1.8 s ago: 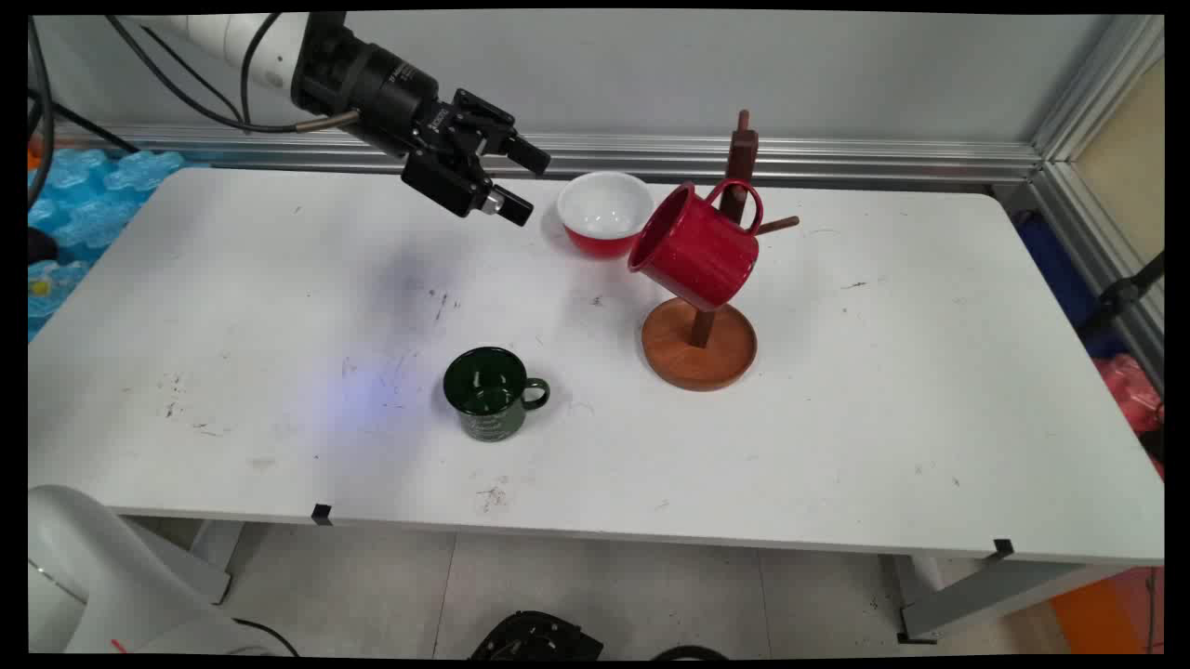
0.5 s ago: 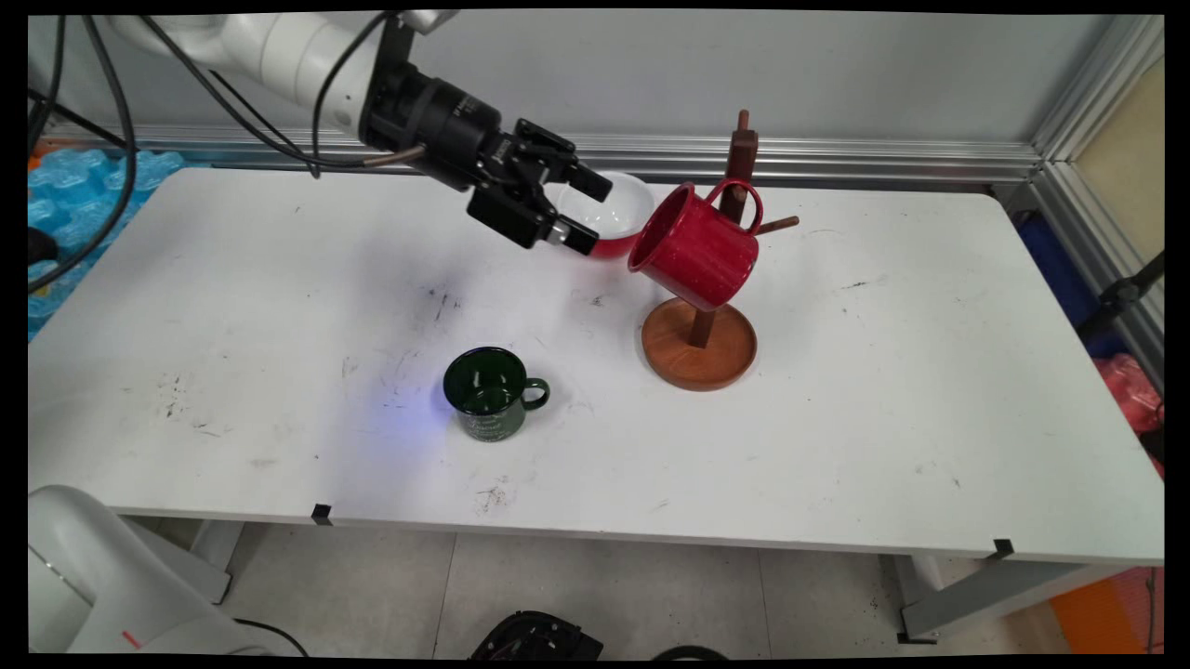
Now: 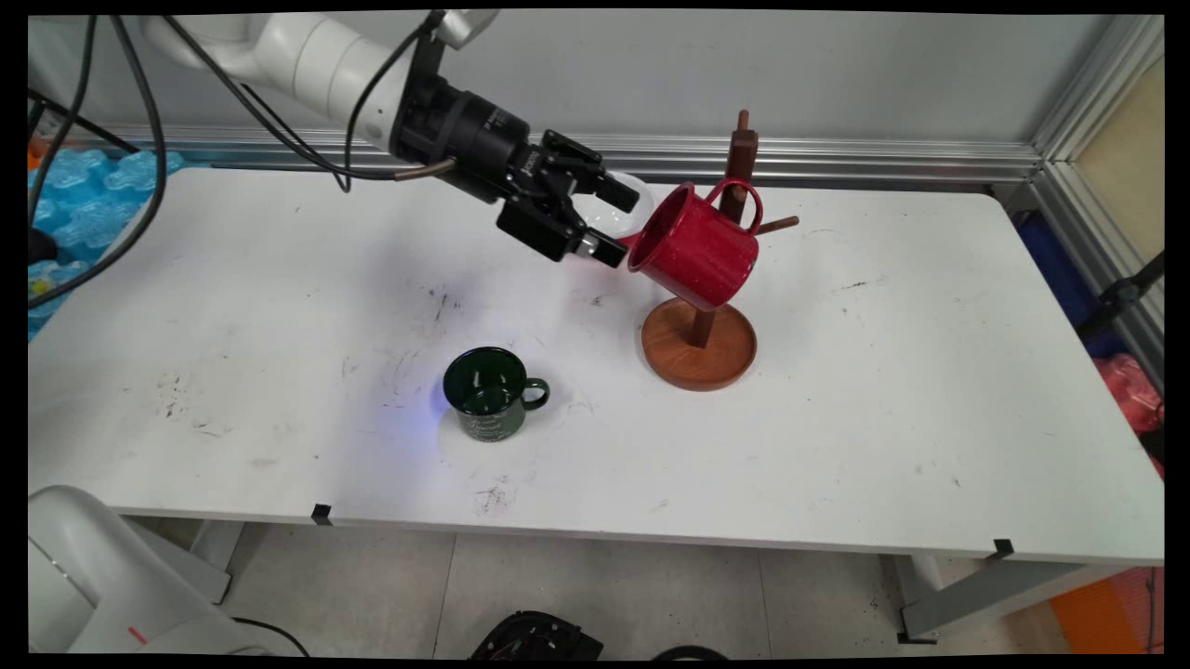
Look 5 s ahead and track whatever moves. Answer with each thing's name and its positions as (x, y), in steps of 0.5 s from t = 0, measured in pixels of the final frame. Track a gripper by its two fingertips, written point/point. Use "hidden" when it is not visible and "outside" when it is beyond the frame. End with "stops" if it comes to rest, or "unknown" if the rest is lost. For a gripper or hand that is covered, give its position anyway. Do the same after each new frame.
robot gripper: (619, 256)/(634, 203) (644, 269)/(660, 215) (664, 279)/(679, 225) (681, 280)/(693, 230) (691, 269)/(697, 240) (697, 260)/(699, 247) (697, 259)/(699, 246) (696, 259)/(698, 246) (694, 261)/(696, 248) stops

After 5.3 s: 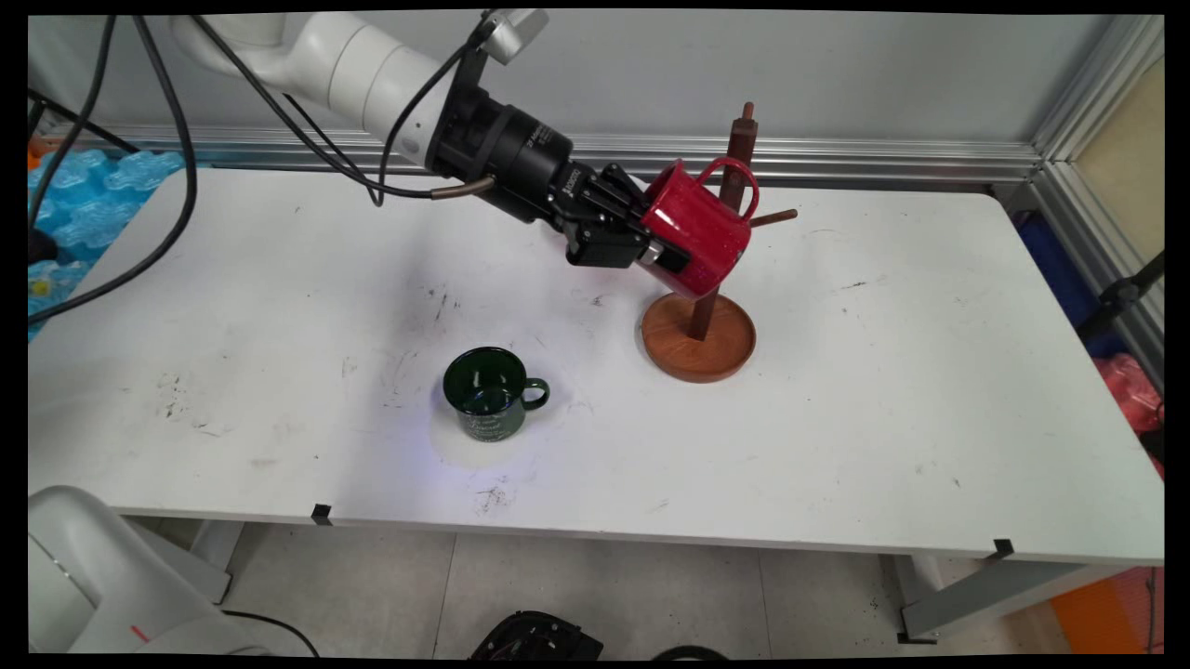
red mug: (692, 229) (679, 228) (658, 227) (634, 228) (611, 229) (589, 230) (569, 229) (550, 228) (534, 225) (522, 226) (510, 231)
robot gripper: (684, 262)/(686, 249) (670, 262)/(672, 249) (647, 262)/(651, 249) (622, 263)/(626, 250) (597, 263)/(602, 250) (574, 263)/(580, 250) (556, 262)/(561, 249) (538, 259)/(543, 247) (522, 257)/(528, 246) (509, 259)/(514, 248) (495, 265)/(502, 253)

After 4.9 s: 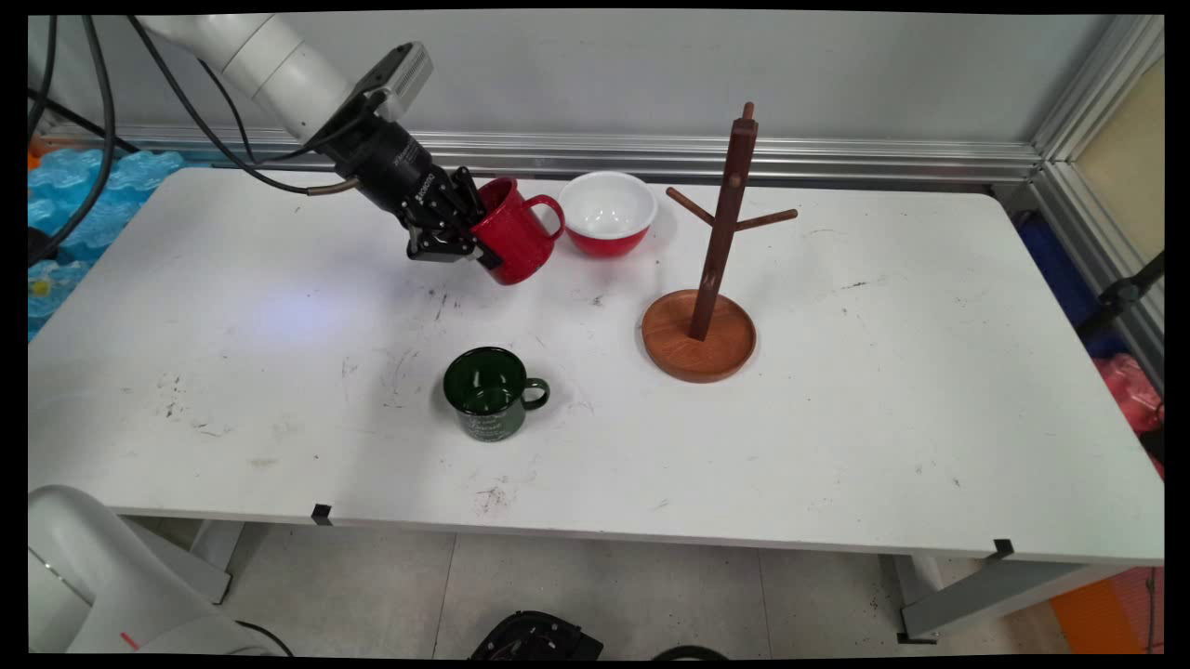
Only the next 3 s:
red mug: (511, 230) (503, 236) (490, 244) (481, 254) (479, 265) (480, 273) (482, 281)
robot gripper: (496, 264)/(504, 253) (484, 269)/(492, 258) (472, 277)/(480, 267) (464, 288)/(473, 279) (462, 298)/(471, 288) (463, 306)/(473, 296) (465, 312)/(474, 303)

